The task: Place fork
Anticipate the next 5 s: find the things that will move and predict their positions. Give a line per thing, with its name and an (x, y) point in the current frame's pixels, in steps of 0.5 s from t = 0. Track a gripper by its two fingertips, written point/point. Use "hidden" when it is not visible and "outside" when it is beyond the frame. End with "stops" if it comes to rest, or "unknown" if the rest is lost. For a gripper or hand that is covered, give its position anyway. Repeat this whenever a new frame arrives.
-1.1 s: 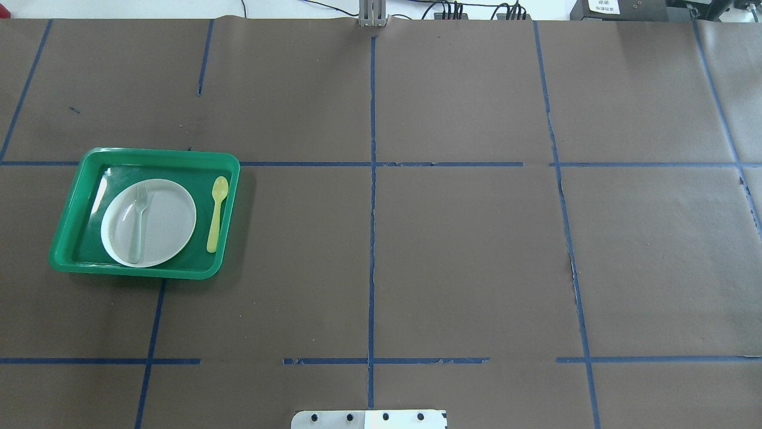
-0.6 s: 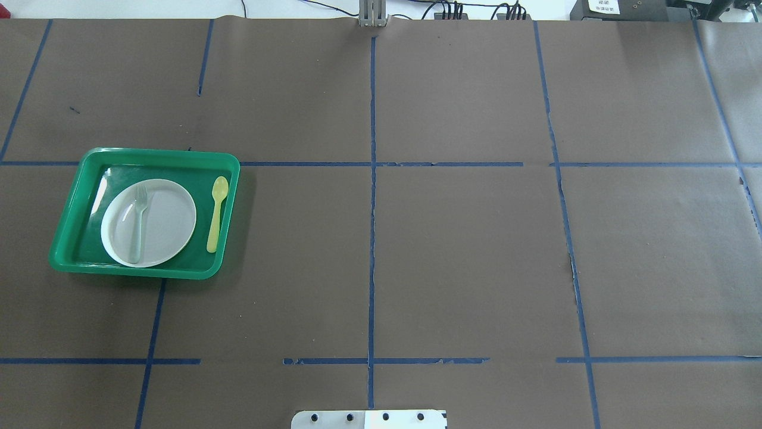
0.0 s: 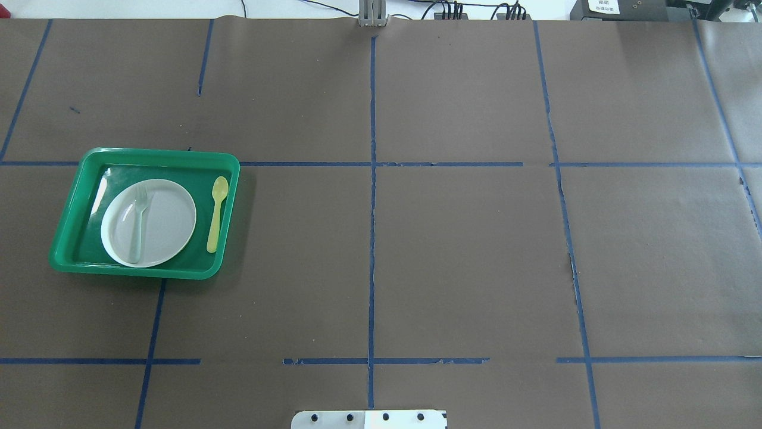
pale plastic fork: (139, 224) (139, 224) (139, 224) (139, 224) (139, 224) (139, 224) (139, 224) (140, 224) (142, 224) (141, 222) (122, 218)
robot's left gripper: outside outside/(44, 173) (69, 180)/(116, 182) (108, 204)/(153, 205) (109, 210)/(154, 211) (113, 216)/(154, 217) (120, 219)/(155, 220) (127, 219)/(153, 220) (139, 219)/(146, 219) (138, 216)/(145, 216) (113, 213)/(120, 214)

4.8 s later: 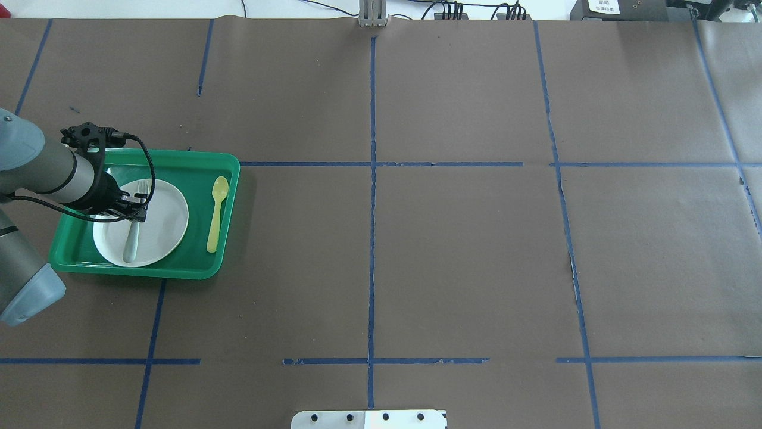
pale plastic fork: (136, 222) (101, 213) (80, 208) (88, 210) stops
robot's left gripper: (129, 217)/(136, 217) (87, 203)/(94, 204) (77, 201)/(84, 202) (78, 202)/(85, 203) (64, 196)/(100, 202) (32, 163)/(76, 173) outside outside outside outside outside

